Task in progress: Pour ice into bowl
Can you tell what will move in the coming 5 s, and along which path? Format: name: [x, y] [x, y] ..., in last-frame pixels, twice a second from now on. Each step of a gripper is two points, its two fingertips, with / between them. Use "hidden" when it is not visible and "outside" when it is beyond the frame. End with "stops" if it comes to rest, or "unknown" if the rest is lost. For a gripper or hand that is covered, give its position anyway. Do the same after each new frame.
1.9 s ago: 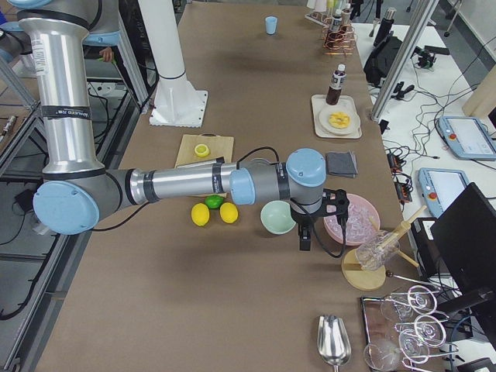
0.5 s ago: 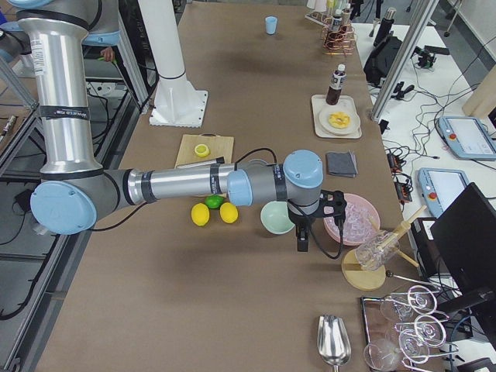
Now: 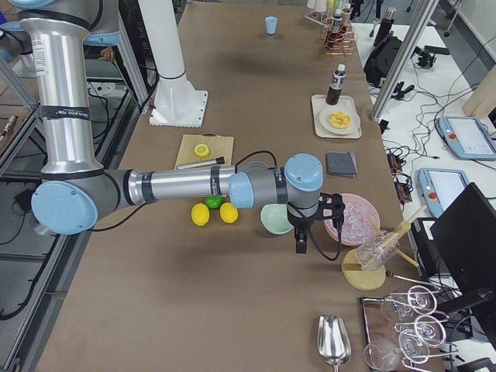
pale green bowl: [278, 218] [278, 218] [278, 218] [278, 218] [278, 218] [278, 218] [278, 218] [278, 217] [279, 212] [289, 189] [298, 166]
robot's left gripper: outside outside outside/[284, 3] [275, 2]/[284, 9] [272, 4]/[282, 11] [268, 7]/[279, 15] [264, 11]/[275, 19] [264, 11]/[276, 18] [267, 13]/[280, 19] [266, 19]/[278, 24] [262, 25]/[274, 30]
robot's right gripper: [300, 222]/[300, 248] [304, 218]/[307, 242] [308, 211]/[312, 233] [301, 216]/[306, 238] [296, 224]/[300, 245] [292, 216]/[296, 237] [281, 218]/[285, 239] [279, 228]/[281, 237] [281, 227]/[281, 229] [292, 206]/[292, 207] [304, 172]/[304, 173]

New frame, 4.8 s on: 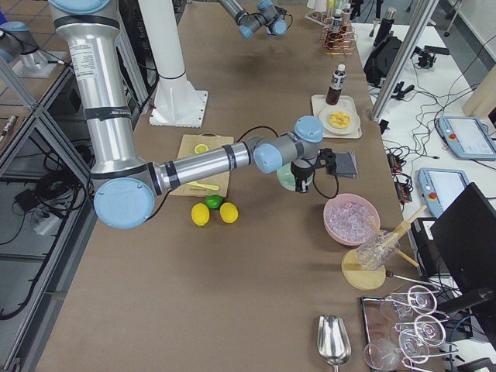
pale green bowl: [295, 175] [302, 152] [306, 122] [299, 99] [288, 88] [280, 87] [272, 86] stops
robot's right gripper: [299, 185]/[300, 186] [309, 154]/[309, 155] [310, 129]/[310, 130] [298, 107]/[298, 108] [288, 95]/[287, 95] [280, 88]/[279, 89] [271, 90]/[270, 90] [269, 94]/[269, 95] [277, 88]/[276, 92] [292, 77]/[291, 90] [319, 102]/[321, 117]

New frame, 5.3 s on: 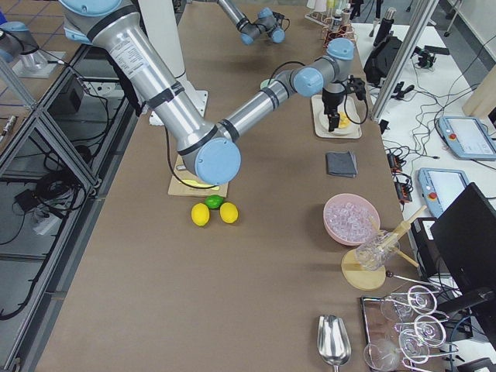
light blue cup: hidden hidden hidden hidden hidden [282, 37] [277, 48] [271, 58] [268, 64] [271, 71] [275, 79]
robot's left gripper: [262, 23]/[274, 27] [262, 22]/[273, 26] [266, 24]/[275, 27] [274, 25]/[284, 28] [279, 29]/[290, 32] [275, 39]/[286, 42] [269, 50]/[281, 52] [264, 60]/[276, 62] [262, 70]/[274, 72] [263, 80]/[275, 82] [269, 81]/[281, 81]
robot's right gripper: [332, 133]/[339, 150] [330, 175]/[338, 198] [315, 205]/[320, 231] [308, 223]/[312, 249] [306, 225]/[308, 251] [302, 225]/[304, 252] [300, 225]/[301, 252] [295, 226]/[296, 252] [290, 227]/[291, 253] stops

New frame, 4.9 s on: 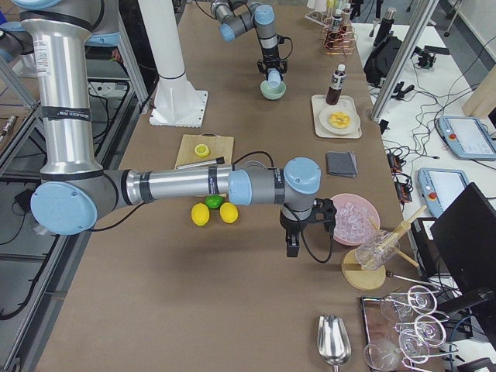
light blue cup: [274, 78] [277, 81] [279, 83] [277, 85] [276, 86] [275, 84] [282, 78] [292, 68] [298, 51] [301, 40] hidden
robot's left gripper: [268, 81]/[280, 81] [272, 86]/[284, 85] [273, 88]/[285, 85] [277, 88]/[290, 83] [273, 92]/[285, 86] [269, 94]/[280, 87] [273, 90]/[284, 82] [285, 79]/[296, 73] [296, 54]/[307, 48] [293, 39]/[304, 34] [285, 25]/[296, 23]
robot's right gripper: [289, 227]/[290, 253] [289, 227]/[290, 253] [290, 226]/[291, 253] [290, 226]/[291, 252] [290, 226]/[291, 253] [290, 226]/[291, 253] [290, 226]/[291, 252] [290, 226]/[291, 252] [291, 225]/[292, 251] [292, 221]/[292, 248] [293, 216]/[293, 242]

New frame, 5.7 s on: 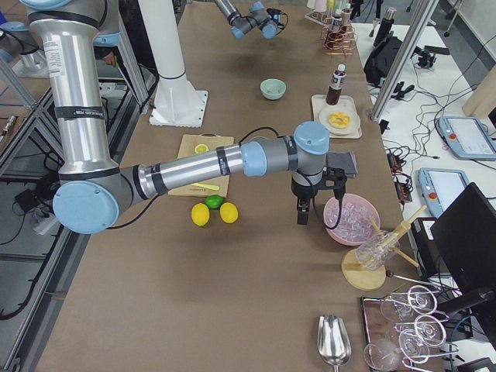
pale green bowl: [273, 89] [273, 89] [273, 89] [273, 89] [273, 89] [273, 89] [273, 89] [274, 89] [275, 89] [280, 88] [289, 88]
robot's left gripper: [268, 23]/[277, 24] [263, 26]/[272, 29] [261, 27]/[273, 30] [263, 25]/[276, 29] [260, 17]/[273, 21] [261, 9]/[273, 15] outside/[285, 2] outside outside outside outside
robot's right gripper: [304, 196]/[303, 220] [309, 181]/[308, 203] [315, 153]/[311, 171] [303, 119]/[299, 133] [285, 93]/[281, 105] [274, 82]/[270, 92] [272, 86]/[269, 96] [276, 91]/[273, 101] [276, 95]/[275, 100] [274, 96]/[274, 97] [283, 91]/[283, 92]

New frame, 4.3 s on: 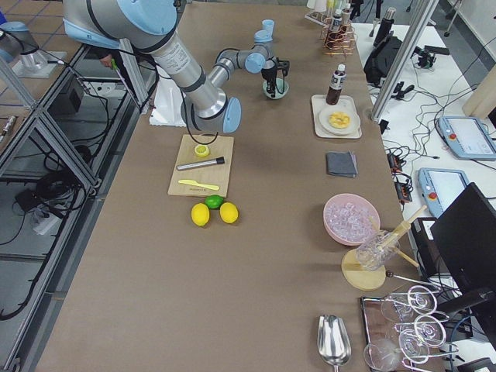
pale green bowl: [275, 88] [285, 88] [295, 88] [304, 90] [303, 114] [303, 138] [302, 174] [302, 210] [296, 228] [291, 235] [289, 234]
robot's right gripper: [274, 97]/[274, 98] [277, 95]/[277, 95] [290, 90]/[289, 91] [303, 98]/[303, 99] [307, 127]/[307, 128] [306, 165]/[307, 166] [307, 201]/[307, 203] [306, 232]/[306, 233] [297, 245]/[298, 246] [295, 250]/[295, 252] [293, 248]/[293, 249]

